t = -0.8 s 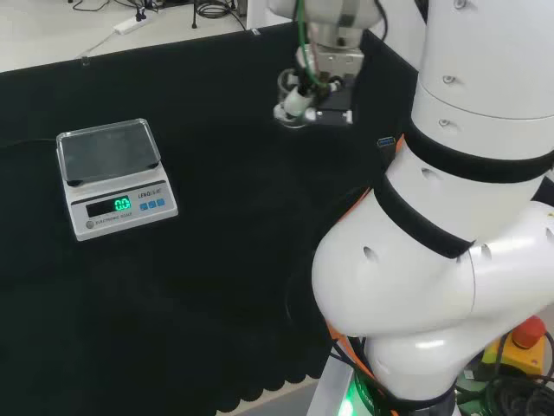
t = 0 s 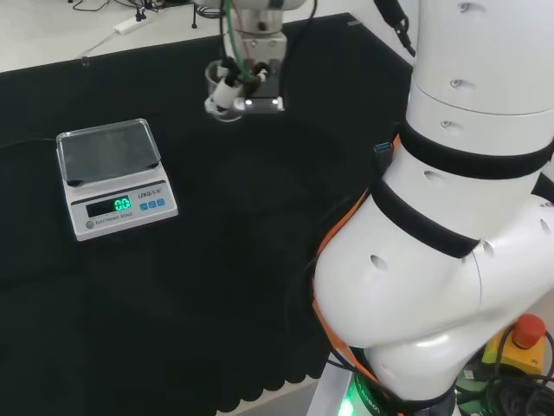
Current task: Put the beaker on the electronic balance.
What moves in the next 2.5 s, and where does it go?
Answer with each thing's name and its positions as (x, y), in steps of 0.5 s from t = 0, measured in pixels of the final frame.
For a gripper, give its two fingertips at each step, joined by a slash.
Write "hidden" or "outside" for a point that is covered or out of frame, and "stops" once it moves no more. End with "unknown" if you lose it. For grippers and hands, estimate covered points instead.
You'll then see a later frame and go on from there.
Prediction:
clear glass beaker: (224, 91) (168, 87) (114, 94) (101, 111) (95, 127) (99, 138)
robot gripper: (214, 107)/(219, 76) (158, 104)/(162, 72) (106, 112)/(107, 79) (92, 128)/(94, 96) (83, 141)/(86, 103) (81, 150)/(84, 97)

